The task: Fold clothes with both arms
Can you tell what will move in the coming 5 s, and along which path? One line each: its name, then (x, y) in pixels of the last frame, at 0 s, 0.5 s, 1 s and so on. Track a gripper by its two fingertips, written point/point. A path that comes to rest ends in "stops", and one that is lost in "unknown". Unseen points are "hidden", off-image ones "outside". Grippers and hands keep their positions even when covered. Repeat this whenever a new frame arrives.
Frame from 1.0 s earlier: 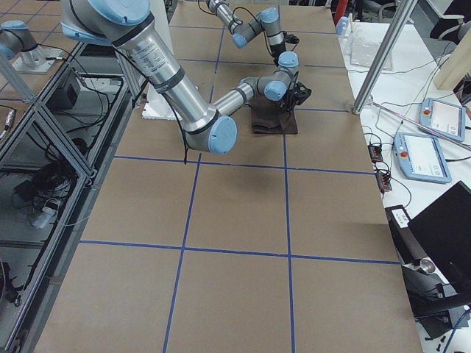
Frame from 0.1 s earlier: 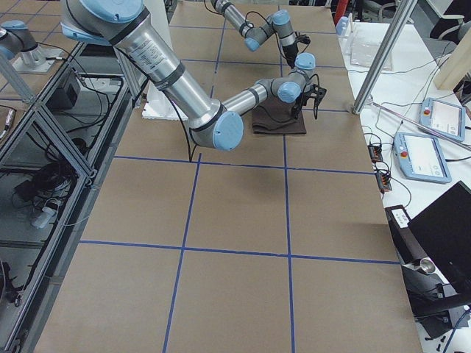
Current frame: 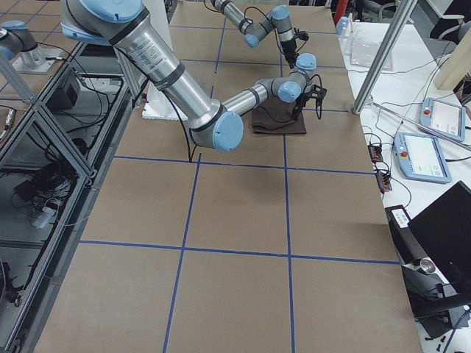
robot's left gripper: (292, 69)/(299, 72) (285, 45)/(288, 49) (291, 7)/(287, 15) outside outside outside outside stops
robot's right gripper: (303, 107)/(296, 120) (304, 121)/(302, 135) (305, 167)/(309, 185) (285, 205)/(289, 228) (276, 212)/(279, 237) (276, 206)/(277, 231) (274, 206)/(273, 231) (257, 213)/(255, 238) (248, 222)/(246, 248) (244, 231)/(243, 258) (244, 231)/(243, 258)

